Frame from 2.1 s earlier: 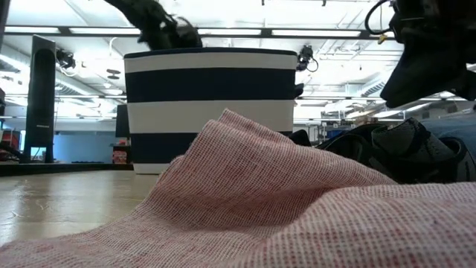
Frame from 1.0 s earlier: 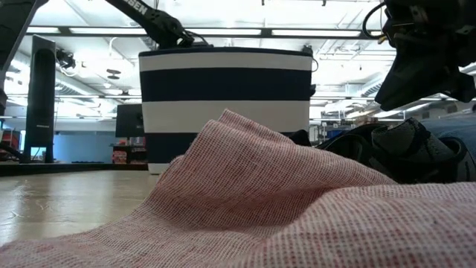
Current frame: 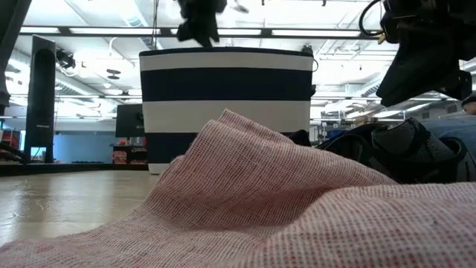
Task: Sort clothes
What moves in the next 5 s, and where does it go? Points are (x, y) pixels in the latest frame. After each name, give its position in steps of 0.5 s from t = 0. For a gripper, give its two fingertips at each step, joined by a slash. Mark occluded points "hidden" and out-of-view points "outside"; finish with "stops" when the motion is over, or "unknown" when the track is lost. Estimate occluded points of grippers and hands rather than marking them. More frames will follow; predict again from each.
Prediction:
blue-gray sock: (457, 136) (457, 136) (457, 136) (457, 136) (455, 120) (415, 99) (299, 69) (249, 31) (261, 22) (257, 33) hidden
robot's left gripper: (211, 51)/(216, 43) (211, 2)/outside (188, 4)/outside (144, 30)/(143, 5) (121, 62)/(118, 42) (112, 62)/(97, 42) (96, 69)/(78, 48) (76, 98)/(57, 82) (75, 104)/(54, 90) (90, 110)/(71, 99) (102, 114)/(87, 104)
robot's right gripper: (378, 97)/(382, 105) (371, 61)/(372, 71) (383, 31)/(378, 43) outside outside (390, 27)/(390, 28) outside outside outside (251, 17)/(251, 18) (253, 58)/(259, 61)

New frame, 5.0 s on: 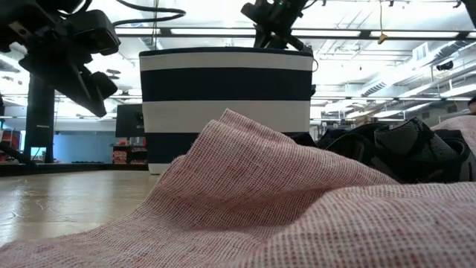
robot's left gripper: (102, 115)/(87, 105) (109, 105)/(97, 95) (109, 106)/(96, 96) (107, 106)/(95, 95) (108, 98)/(94, 85) (116, 88)/(104, 73) (116, 88)/(105, 72) (118, 89)/(107, 74) (119, 89)/(108, 74) (124, 84)/(114, 68) (132, 73)/(122, 57)
robot's right gripper: (253, 58)/(259, 62) (267, 30)/(277, 38) (304, 9)/(313, 19) (331, 53)/(340, 61) (331, 125)/(344, 127) (333, 172)/(348, 171) (335, 180)/(339, 180) (331, 126)/(331, 126) (313, 13)/(313, 13) (269, 6)/(269, 6) (250, 54)/(252, 55)

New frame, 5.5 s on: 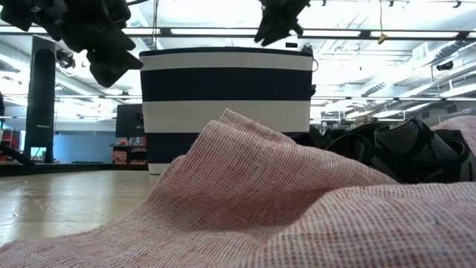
coral sock with tag: hidden hidden hidden hidden hidden hidden hidden hidden hidden (82, 36) (129, 38)
robot's left gripper: (140, 66)/(132, 48) (143, 65)/(140, 47) (102, 33)/(100, 19) (35, 63)/(40, 52) outside outside outside outside outside outside outside
robot's right gripper: (255, 40)/(261, 45) (296, 3)/(301, 12) (324, 14)/(330, 20) (329, 40)/(339, 47) (325, 37)/(337, 50) (328, 19)/(340, 37) (327, 12)/(339, 31) (330, 13)/(341, 32) (338, 32)/(348, 53) (350, 42)/(359, 66) (364, 71)/(369, 85)

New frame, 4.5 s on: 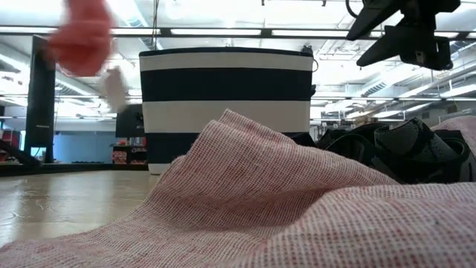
coral sock with tag: (82, 36) (129, 38) (176, 39) (193, 42) hidden hidden hidden hidden hidden hidden hidden
robot's left gripper: outside outside (192, 10)/(192, 10) (189, 21)/(189, 21) (186, 23)/(190, 20) (191, 18)/(196, 13) (203, 13)/(206, 5) (173, 37)/(175, 27) (155, 8)/outside (113, 43)/(104, 32) (119, 57)/(111, 45)
robot's right gripper: (350, 42)/(359, 66) (364, 71)/(369, 85) (355, 77)/(359, 89) (352, 79)/(356, 90) (347, 81)/(352, 91) (347, 81)/(352, 91) (345, 76)/(350, 88) (342, 67)/(346, 82) (320, 41)/(325, 60) (306, 21)/(310, 41) (289, 49)/(293, 63)

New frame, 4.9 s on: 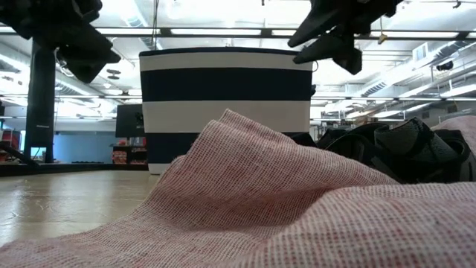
coral sock: hidden hidden hidden hidden hidden hidden (311, 139) (304, 52) (271, 16) (265, 58) hidden
robot's left gripper: (117, 61)/(109, 49) (120, 56)/(112, 43) (122, 50)/(114, 37) (122, 51)/(114, 38) (121, 53)/(113, 41) (121, 54)/(113, 42) (119, 58)/(110, 48) stops
robot's right gripper: (291, 47)/(295, 62) (276, 52)/(279, 64) (257, 79)/(261, 87) (281, 138)/(291, 141) (293, 157)/(304, 159) (296, 172)/(297, 172) (317, 118)/(317, 118) (310, 12)/(310, 12) outside (264, 47)/(264, 48) (257, 70)/(259, 71)

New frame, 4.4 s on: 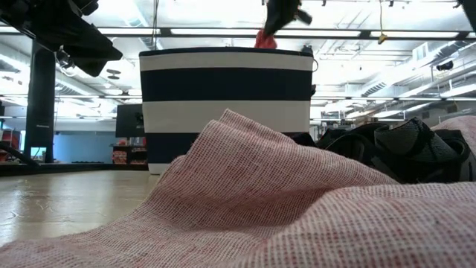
robot's right gripper: (265, 37)/(266, 37) (259, 71)/(260, 71) (256, 63)/(261, 65) (264, 29)/(273, 36) outside/(310, 1) (337, 4)/(347, 12) (391, 97)/(406, 98) (380, 151)/(394, 152) (377, 177)/(391, 177) (386, 164)/(387, 164) (385, 97)/(386, 97)

